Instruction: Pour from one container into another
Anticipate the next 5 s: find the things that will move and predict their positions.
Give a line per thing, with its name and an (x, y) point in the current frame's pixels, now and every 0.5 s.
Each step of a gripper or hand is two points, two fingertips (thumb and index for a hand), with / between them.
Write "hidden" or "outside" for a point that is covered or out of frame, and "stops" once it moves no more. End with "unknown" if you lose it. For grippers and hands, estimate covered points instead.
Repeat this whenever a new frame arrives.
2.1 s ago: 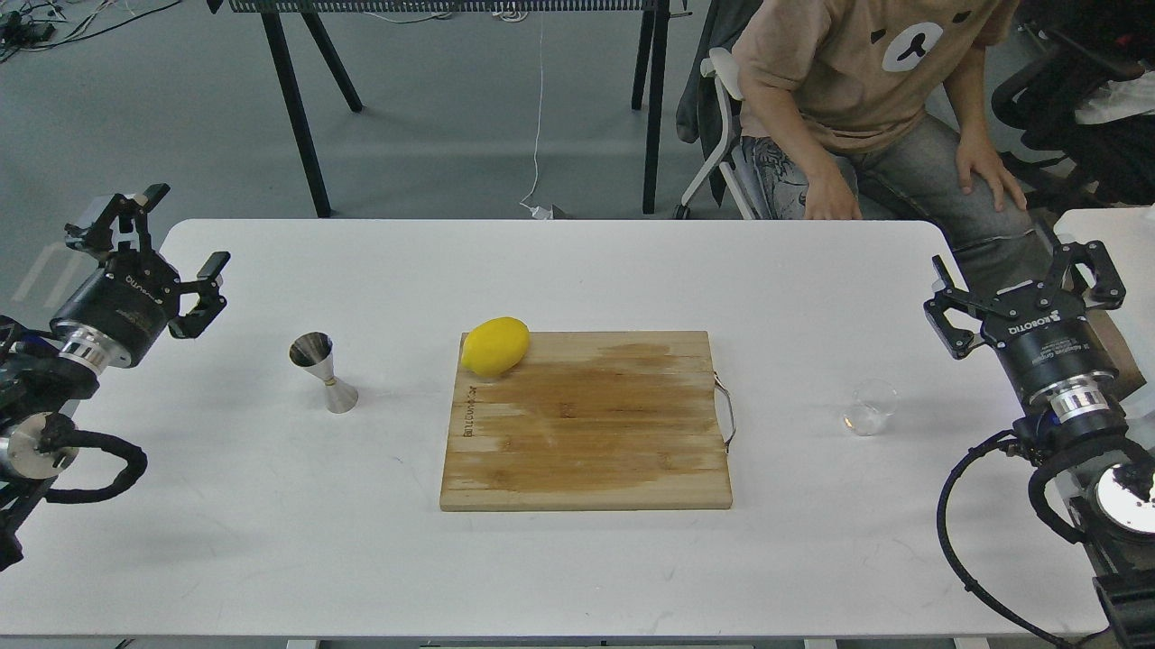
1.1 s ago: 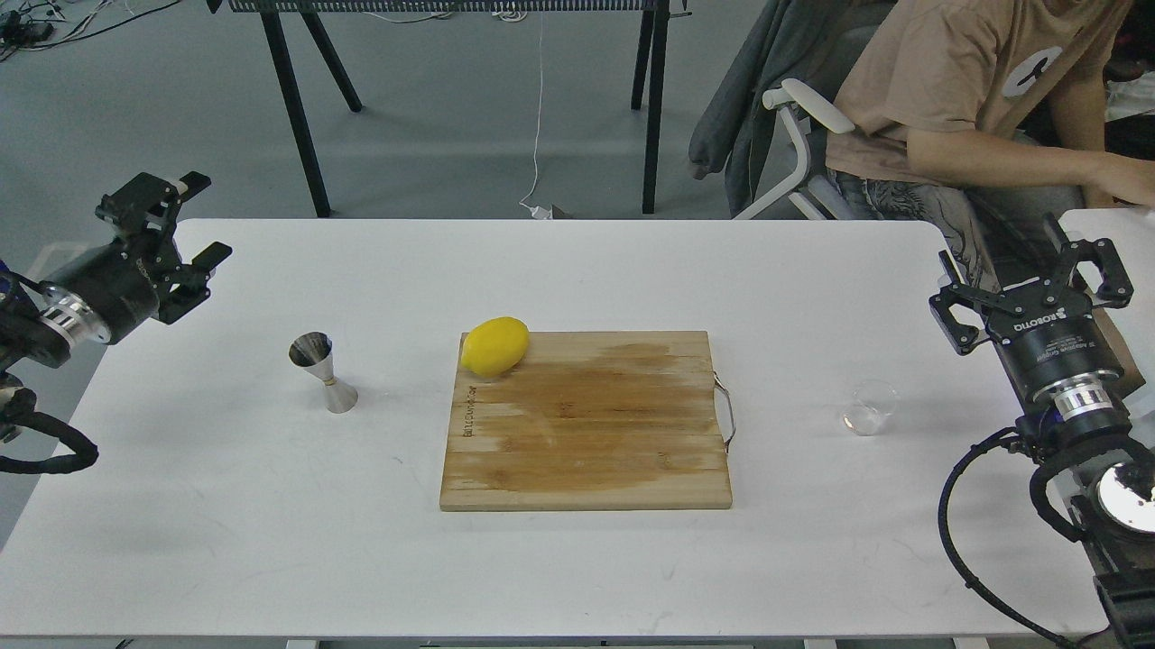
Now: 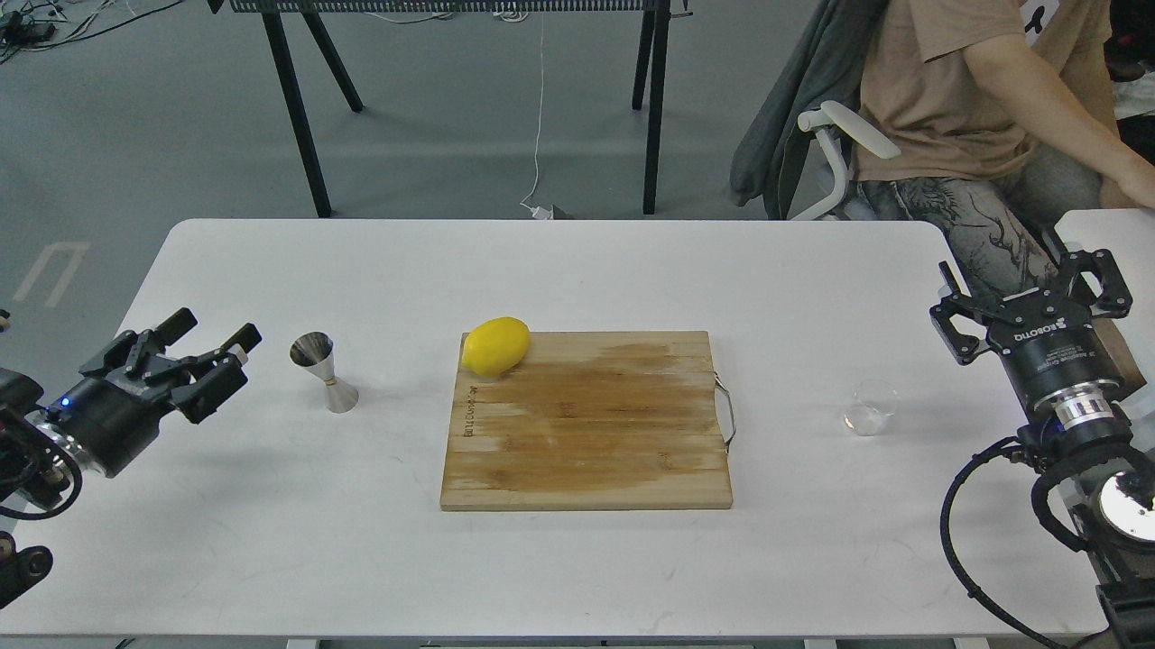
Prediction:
steel jigger: (323, 371) (323, 371) (323, 371) (323, 371) (324, 371) (328, 363) (370, 317) (571, 269) (604, 365) (577, 395) (579, 403)
white smartphone: hidden hidden hidden hidden hidden (986, 152) (1083, 106) (1088, 141) stops
hand on the left: outside (1015, 107)/(1028, 141) (932, 122)/(936, 152) (944, 128)/(946, 157) (970, 131)/(969, 157) (1000, 125)/(999, 148) (1048, 83)/(1056, 103) (1054, 137)/(1069, 156) (1057, 132)/(1071, 149) stops
hand on the right: outside (1045, 172)/(1068, 193) (1025, 159)/(1046, 182) (1046, 177)/(1063, 200) (1073, 191)/(1094, 210) (1093, 186)/(1106, 205) (1086, 114)/(1049, 151) (1113, 130)/(1078, 158) (1118, 120)/(1082, 151) (1109, 127)/(1076, 157) (1110, 127)/(1077, 157)
robot's left gripper: (256, 331)/(196, 315) (314, 421)/(257, 408) (342, 407)/(286, 397) (373, 384)/(318, 375) (377, 369)/(332, 363) (355, 361)/(346, 360) (388, 232)/(380, 230) (627, 271)/(619, 266) (630, 367)/(623, 361) (615, 397)/(603, 388) (621, 405)/(592, 383)
robot's right gripper: (1046, 228)/(951, 261) (1046, 228)/(950, 261) (1047, 228)/(951, 261) (1050, 227)/(953, 260) (1052, 226)/(955, 258) (1051, 230)/(955, 263) (1054, 230)/(958, 263) (1062, 230)/(965, 263) stops

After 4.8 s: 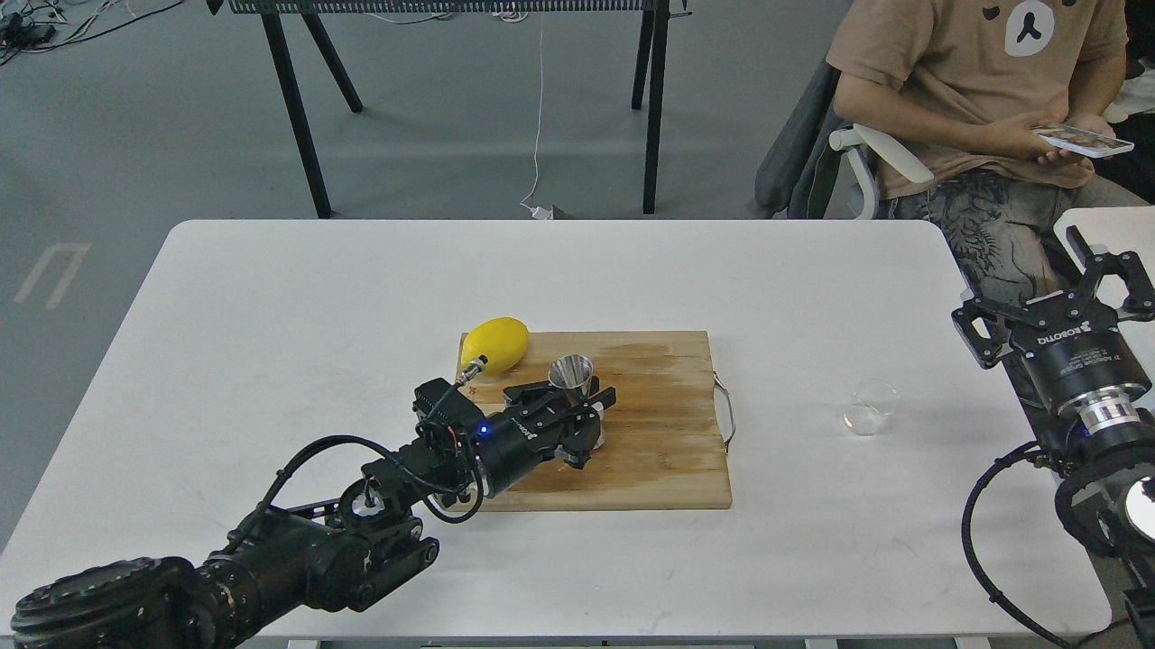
white smartphone: (1085, 141) (1088, 136) (1088, 136) (1090, 141) (1092, 150) (1065, 158) (1006, 150) (950, 143) (959, 152) (964, 161) (976, 173)
hand on the left: (1056, 124)/(1068, 150) (1060, 123)/(1071, 147) (1059, 124)/(1071, 149) (1059, 132)/(1069, 153) (1056, 142)/(1069, 160) (1047, 137)/(1051, 166) (1000, 133)/(1002, 166) (957, 130)/(956, 167) (975, 143)/(965, 176) (986, 155)/(966, 184) (998, 167)/(997, 196)
hand on the right: (1108, 128)/(1076, 159) (1115, 124)/(1080, 154) (1107, 118)/(1078, 154) (1105, 125)/(1073, 158) (1102, 136)/(1071, 166) (1088, 148)/(1065, 178) (1045, 155)/(1037, 183) (1004, 162)/(1011, 187) (1004, 161)/(1013, 183) (1001, 159)/(1016, 177) (1006, 154)/(1017, 172)
robot's left gripper: (619, 402)/(596, 385) (626, 417)/(578, 381) (624, 442)/(575, 406) (617, 442)/(569, 407) (585, 451)/(538, 417) (458, 363)/(419, 368) (260, 248)/(279, 308) (221, 233)/(255, 294) (224, 240)/(258, 300) (218, 247)/(251, 307) (217, 249)/(249, 309)
robot's right gripper: (1072, 230)/(974, 264) (1072, 230)/(974, 264) (1072, 233)/(974, 267) (1071, 233)/(973, 267) (1071, 233)/(973, 267) (1076, 233)/(978, 264) (1068, 225)/(967, 251) (1014, 337)/(930, 346) (944, 377)/(871, 394) (935, 395)/(866, 411) (926, 405)/(858, 419)

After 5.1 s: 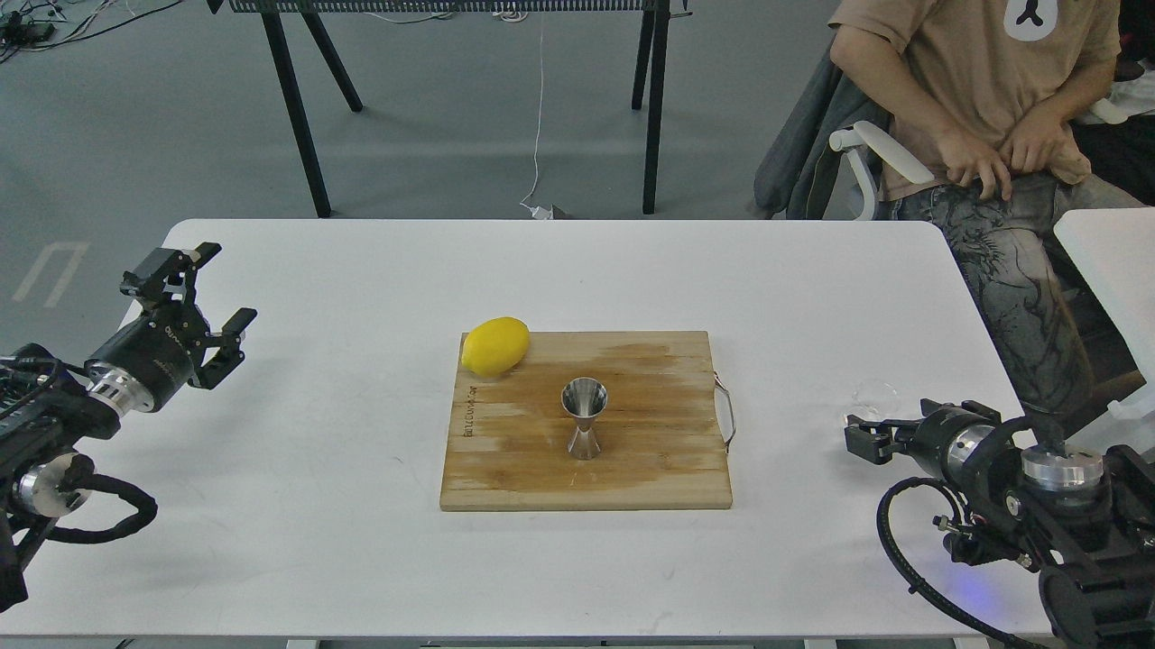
small clear glass cup: (870, 409) (870, 409) (866, 409) (865, 408) (864, 400) (838, 334) (758, 277) (656, 302) (603, 340) (594, 344) (590, 344)
hand on the left: (1002, 169)/(1005, 198) (1030, 162)/(1016, 184) (1136, 12)/(1152, 23) outside outside outside outside outside outside outside outside
hand on the right: (1007, 153)/(1018, 171) (1072, 159)/(1065, 177) outside outside outside outside outside outside outside outside outside
robot's right gripper: (923, 405)/(856, 419) (901, 401)/(844, 414) (883, 406)/(844, 416) (877, 410)/(846, 419) (876, 405)/(847, 413) (855, 342)/(826, 352) (771, 245)/(744, 270) (640, 279)/(631, 311) (599, 311)/(599, 340) (587, 314)/(591, 340) (583, 316)/(590, 340)

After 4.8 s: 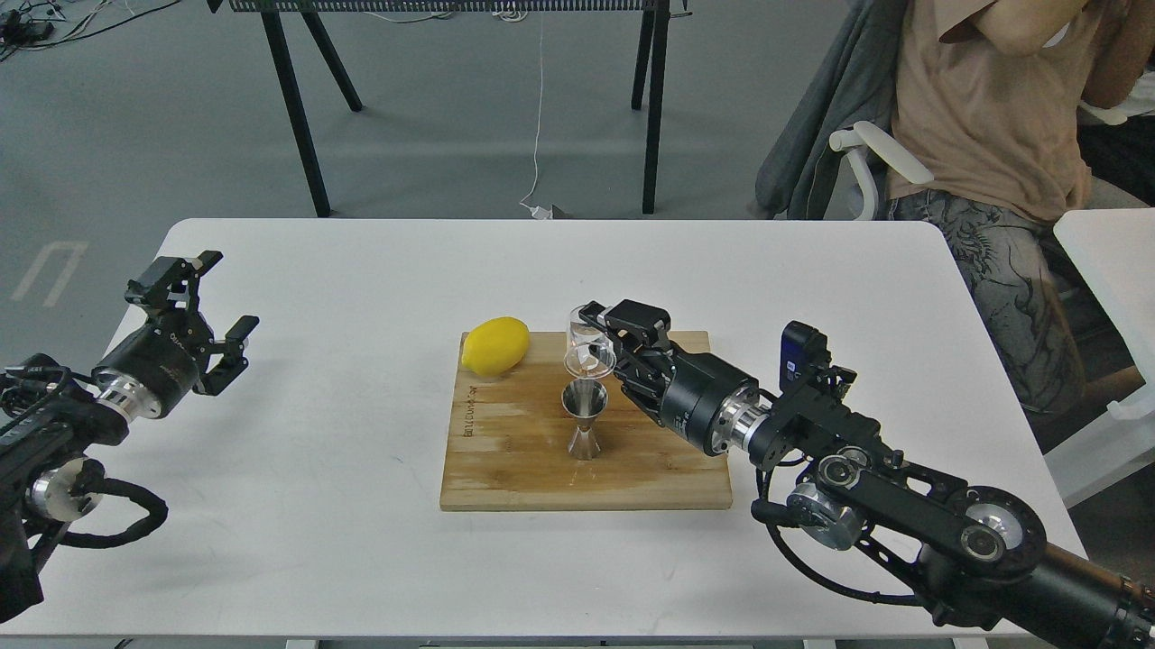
small clear glass cup: (590, 343) (590, 349) (594, 350) (596, 350) (590, 355) (583, 363) (583, 363) (583, 364) (591, 353) (648, 278) (791, 282)
robot's right gripper: (586, 312)/(591, 337) (584, 320)/(593, 342) (588, 319)/(598, 341) (589, 319)/(601, 339) (584, 325)/(596, 343) (572, 332)/(585, 349) (574, 328)/(588, 344) (571, 333)/(586, 348) (574, 330)/(589, 346) (635, 246)/(631, 276) (836, 252)/(804, 263)

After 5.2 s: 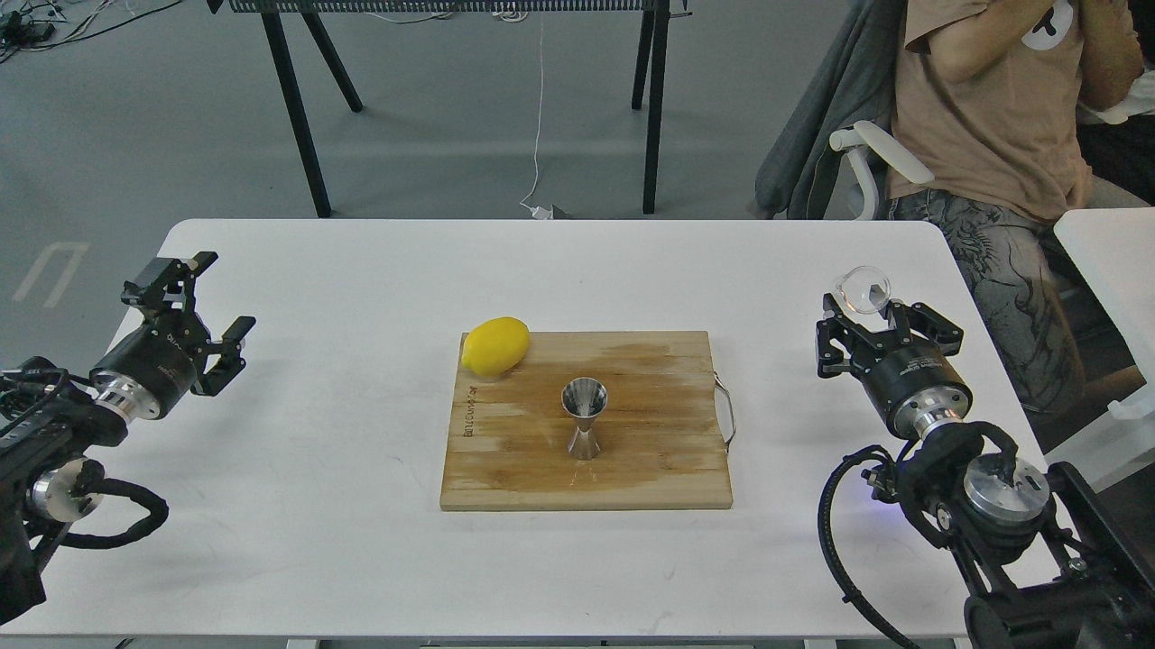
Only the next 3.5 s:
small clear glass cup: (861, 296) (890, 381) (884, 409) (877, 409) stops
hand on the left: outside outside outside (1111, 142)/(1116, 162) (1056, 204)/(1050, 227) (1017, 259)/(1001, 284) (1040, 270)/(1035, 291) (1058, 267)/(1065, 288)
hand on the right: outside outside outside (1114, 97)/(1124, 114) (1055, 177)/(1054, 201) (1013, 245)/(1006, 271) (1047, 263)/(1065, 283) (1047, 261)/(1065, 281)
robot's left gripper: (216, 258)/(250, 317) (220, 259)/(254, 318) (220, 258)/(254, 317) (219, 258)/(253, 317) (219, 259)/(253, 318) (204, 261)/(241, 319) (185, 259)/(231, 315) unknown
robot's right gripper: (879, 302)/(848, 306) (899, 401)/(871, 398) (897, 413)/(859, 410) (906, 420)/(852, 415) (916, 406)/(846, 400) (961, 272)/(876, 295) (970, 239)/(883, 275) unknown

